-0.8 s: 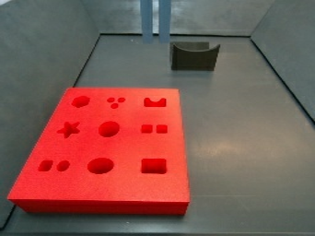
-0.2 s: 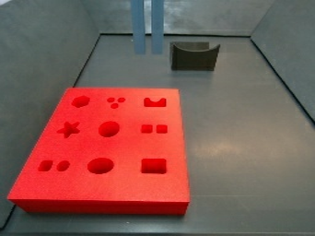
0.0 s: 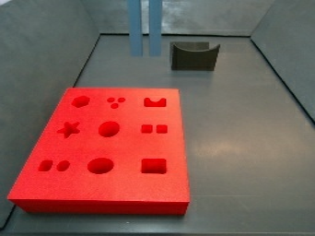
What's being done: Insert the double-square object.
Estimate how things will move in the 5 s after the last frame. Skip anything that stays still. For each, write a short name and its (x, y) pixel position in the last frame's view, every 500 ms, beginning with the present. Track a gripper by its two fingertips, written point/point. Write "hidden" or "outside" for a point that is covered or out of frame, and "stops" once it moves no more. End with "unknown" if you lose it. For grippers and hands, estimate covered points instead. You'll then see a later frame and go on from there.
blue double-square peg: (145, 4) (139, 12) (145, 23) (151, 33) (169, 42) (172, 63) (166, 76) (160, 80) (159, 82) (158, 84) (156, 91)
gripper: outside outside outside outside/(129, 2) (188, 13)/(154, 15) (186, 42)/(155, 43) (179, 55)/(149, 56) (174, 59)/(145, 59) (174, 61)/(145, 60) (172, 64)/(143, 63) (170, 70)/(141, 69)

